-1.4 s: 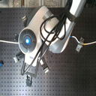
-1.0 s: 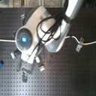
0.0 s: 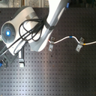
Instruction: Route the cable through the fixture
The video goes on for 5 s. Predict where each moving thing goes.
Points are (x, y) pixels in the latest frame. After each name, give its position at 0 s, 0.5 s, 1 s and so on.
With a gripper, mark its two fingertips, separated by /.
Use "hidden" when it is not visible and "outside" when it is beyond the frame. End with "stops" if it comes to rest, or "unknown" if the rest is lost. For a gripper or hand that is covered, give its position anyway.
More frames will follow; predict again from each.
robot's right gripper: (27, 40)/(28, 40) (27, 40)/(28, 40) (28, 41)/(29, 41) (29, 40)/(29, 40) (28, 40)/(29, 40) (28, 39)/(28, 39) (28, 38)/(28, 39) (28, 37)/(29, 37) (29, 39)/(30, 39) (30, 38)/(30, 39) (31, 35)/(32, 35)

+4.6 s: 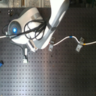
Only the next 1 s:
robot's right gripper: (30, 37)/(31, 38) (32, 34)/(32, 35) (31, 34)/(32, 35)

